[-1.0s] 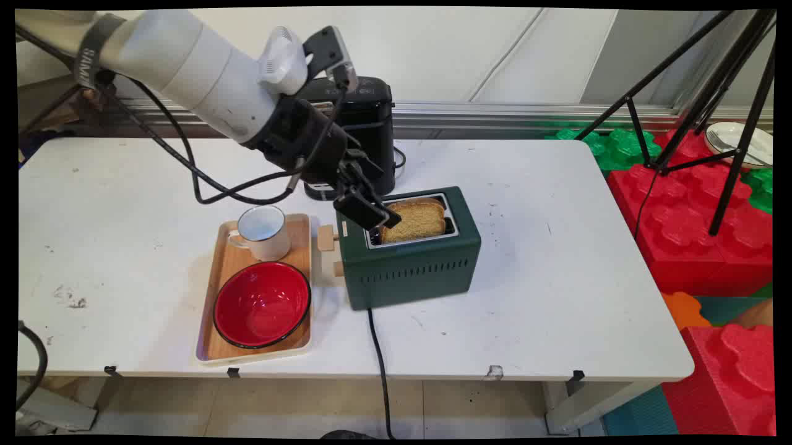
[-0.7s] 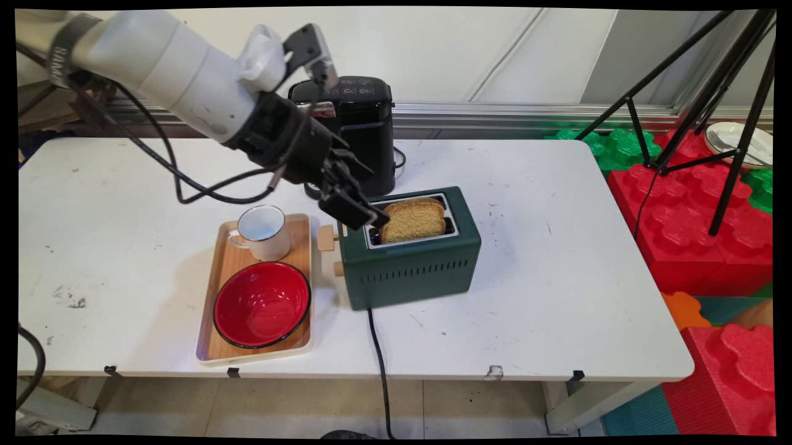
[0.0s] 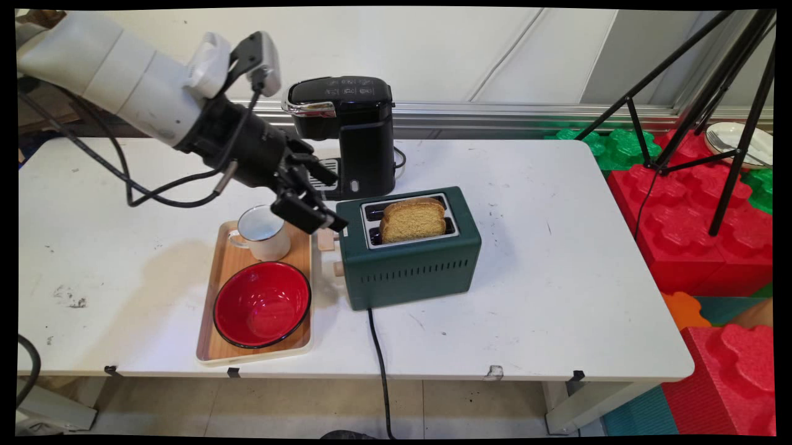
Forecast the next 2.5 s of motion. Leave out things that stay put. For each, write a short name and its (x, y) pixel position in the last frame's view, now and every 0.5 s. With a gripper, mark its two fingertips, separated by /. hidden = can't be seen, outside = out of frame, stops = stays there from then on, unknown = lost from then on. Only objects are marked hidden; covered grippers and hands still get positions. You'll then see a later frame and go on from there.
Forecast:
black robot gripper: (344, 226)/(334, 180) (325, 224)/(321, 196) (314, 221)/(317, 214) (320, 229)/(322, 223) (329, 236)/(332, 229) (335, 241)/(338, 235)

